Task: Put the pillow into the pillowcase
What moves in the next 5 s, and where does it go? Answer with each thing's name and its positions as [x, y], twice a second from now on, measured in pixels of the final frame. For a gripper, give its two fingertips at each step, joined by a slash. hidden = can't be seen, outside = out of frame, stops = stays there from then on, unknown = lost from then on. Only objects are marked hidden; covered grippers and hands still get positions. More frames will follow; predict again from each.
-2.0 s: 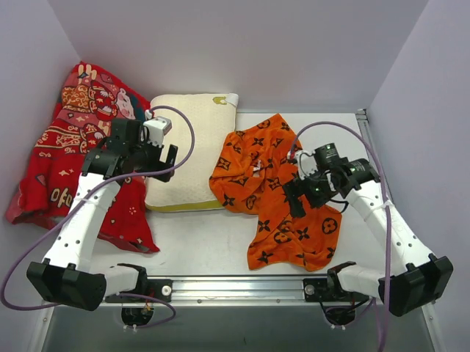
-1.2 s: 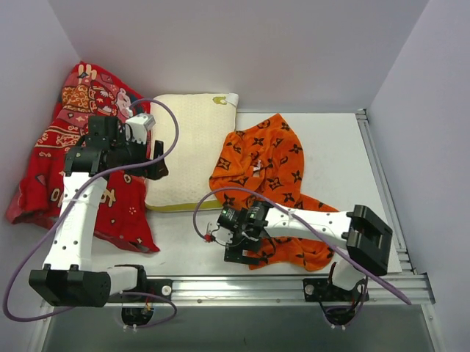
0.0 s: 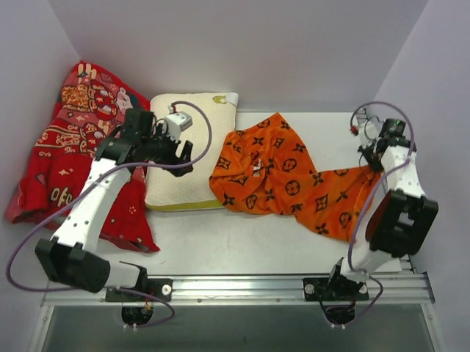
orange patterned pillowcase: [289, 178] [289, 176] [289, 176] [291, 173] [295, 202] [295, 202] [298, 202] [295, 202] [295, 202] [290, 198] [290, 196]
robot's left gripper: [176, 157]/[193, 169] [211, 161]/[224, 175] [230, 170]/[232, 174] [213, 177]/[213, 177] [228, 238]/[228, 248] [238, 177]/[244, 192] [229, 166]/[239, 181] [267, 150]/[276, 165] [277, 162]/[283, 174] [247, 161]/[247, 161] [248, 152]/[261, 167]
robot's right gripper: [373, 168]/[374, 168] [346, 168]/[365, 160] [332, 224]/[338, 221] [369, 191]/[369, 191] [379, 217]/[380, 217] [334, 165]/[343, 162] [316, 180]/[324, 178] [352, 198]/[358, 197] [363, 219]/[367, 219] [376, 236]/[377, 236] [342, 187]/[353, 186]

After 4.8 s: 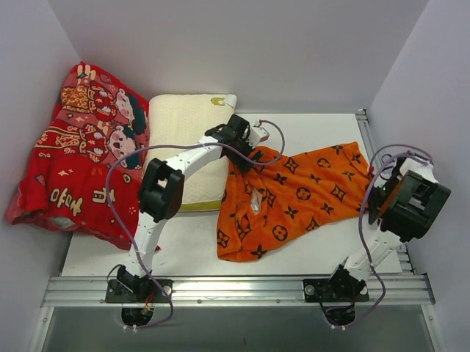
cream pillow with yellow edge: [190, 153] [190, 153] [189, 153] [189, 153] [189, 153] [190, 153] [192, 153] [194, 154] [204, 160] [210, 182] [206, 212]
orange patterned pillowcase: [287, 196] [292, 196] [297, 195] [300, 193] [303, 192] [305, 189] [309, 184] [309, 184] [309, 184] [310, 184] [313, 183]
robot's left gripper: [237, 156]/[250, 170] [243, 137]/[258, 149] [206, 148]/[225, 157] [178, 151]/[199, 159] [178, 156]/[199, 163] [176, 161]/[197, 169] [184, 136]/[205, 139] [193, 136]/[205, 137] [215, 131]/[215, 131] [213, 178]/[213, 178] [216, 204]/[216, 204]
robot's right gripper: [368, 223]/[374, 224] [309, 191]/[315, 189] [321, 188]/[326, 188] [342, 171]/[348, 169] [310, 196]/[317, 193] [335, 191]/[341, 188] [335, 179]/[345, 176] [323, 186]/[342, 182] [322, 185]/[339, 183] [323, 185]/[333, 185] [301, 186]/[312, 184]

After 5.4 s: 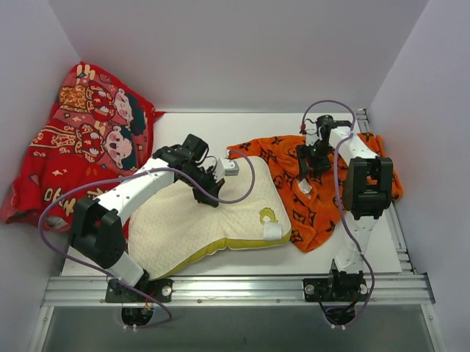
cream pillow with yellow edge: [206, 213] [206, 213] [208, 215] [218, 217] [236, 216] [248, 203] [242, 180] [244, 178] [244, 177] [242, 170] [242, 170]
orange patterned pillowcase: [313, 183] [313, 183] [314, 182] [317, 181] [323, 180] [325, 176] [325, 168] stops
robot's left gripper: [217, 206]/[217, 206] [217, 205]/[217, 205] [220, 207]/[220, 207] [232, 207]/[232, 207] [254, 210]/[254, 210] [270, 200]/[270, 200] [260, 166]/[263, 173] [282, 180]/[278, 206] [290, 200]/[289, 206] [287, 177]/[287, 177] [287, 174]/[287, 174]
robot's right gripper: [300, 179]/[310, 177] [300, 185]/[307, 183] [304, 180]/[305, 180] [309, 176]/[309, 176] [312, 176]/[312, 176] [310, 182]/[310, 182] [316, 187]/[317, 186] [328, 186]/[340, 187] [332, 200]/[344, 205] [323, 198]/[330, 204] [308, 192]/[312, 195]

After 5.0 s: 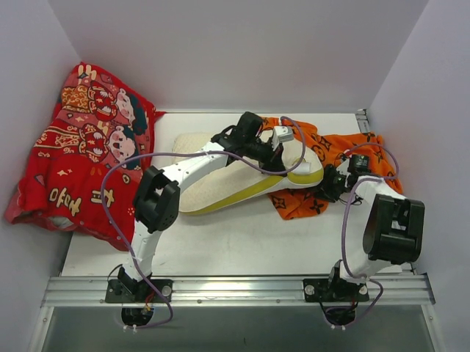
cream pillow with yellow edge: [242, 170] [246, 168] [247, 164] [239, 163] [239, 164] [237, 165] [237, 167] [235, 198] [228, 212] stops
orange patterned pillowcase: [325, 165] [328, 162] [332, 162] [330, 164] [331, 166] [332, 171] [331, 172] [323, 174] [317, 175] stops
robot's left gripper: [287, 174]/[287, 174] [290, 172]/[290, 172] [288, 186]/[290, 188] [281, 182]/[285, 188] [300, 194]/[301, 195] [290, 191]/[297, 194] [243, 164]/[254, 174] [240, 205]/[247, 214] [219, 153]/[232, 165] [211, 159]/[225, 169] [212, 165]/[225, 175]
robot's right gripper: [308, 192]/[313, 196] [319, 188]/[319, 188] [307, 201]/[307, 201] [305, 204]/[305, 204] [305, 205]/[305, 205] [292, 214]/[294, 214] [295, 182]/[305, 182] [289, 191]/[297, 191] [282, 144]/[293, 142] [259, 148]/[269, 146] [251, 139]/[262, 137]

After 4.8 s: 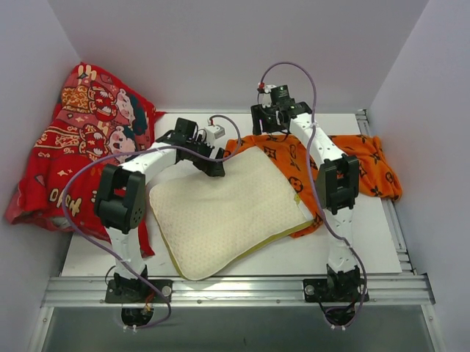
cream pillow with yellow edge: [228, 212] [228, 210] [224, 205] [227, 206] [228, 207] [233, 194] [233, 187] [232, 187] [230, 184] [221, 176] [217, 180]
orange patterned pillowcase: [314, 175] [314, 175] [303, 168] [300, 166] [298, 166] [304, 155] [309, 150] [310, 150] [312, 152] [317, 160] [310, 166]
robot's left gripper: [212, 164]/[225, 174] [220, 173]/[222, 174] [226, 161]/[226, 161] [224, 153]/[238, 169] [261, 212]/[265, 236] [269, 188]/[269, 189] [270, 175]/[271, 175] [269, 174]/[269, 174] [267, 175]/[267, 175] [262, 168]/[262, 168] [246, 188]/[260, 193]
robot's right gripper: [254, 133]/[265, 130] [251, 145]/[251, 145] [228, 145]/[228, 145] [301, 135]/[316, 138] [326, 195]/[336, 203] [322, 196]/[332, 200] [301, 186]/[313, 191] [297, 189]/[309, 193] [291, 188]/[292, 188] [275, 212]/[276, 212] [277, 193]/[286, 190]

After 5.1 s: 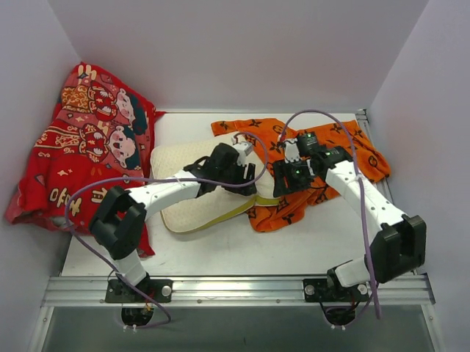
cream pillow with yellow edge: [216, 181] [216, 181] [216, 181] [213, 184] [214, 193] [215, 206] [225, 211] [231, 214] [236, 213] [220, 204] [220, 210]
orange patterned pillowcase: [308, 167] [308, 167] [308, 167] [297, 172] [299, 184] [304, 191] [311, 194] [315, 195] [316, 195] [290, 177] [283, 171]
robot's left gripper: [242, 186]/[256, 190] [207, 187]/[223, 192] [209, 193]/[220, 195] [221, 194]/[221, 194] [213, 188]/[228, 189] [200, 161]/[215, 171] [219, 178]/[220, 179] [229, 182]/[229, 182] [238, 177]/[238, 177] [219, 163]/[219, 163] [224, 186]/[236, 209]
robot's right gripper: [274, 196]/[284, 193] [278, 184]/[284, 183] [274, 185]/[274, 185] [231, 191]/[231, 191] [254, 213]/[254, 213] [254, 220]/[263, 218] [262, 136]/[275, 133] [252, 156]/[261, 153] [242, 154]/[242, 154] [209, 133]/[209, 133] [272, 153]/[286, 159]

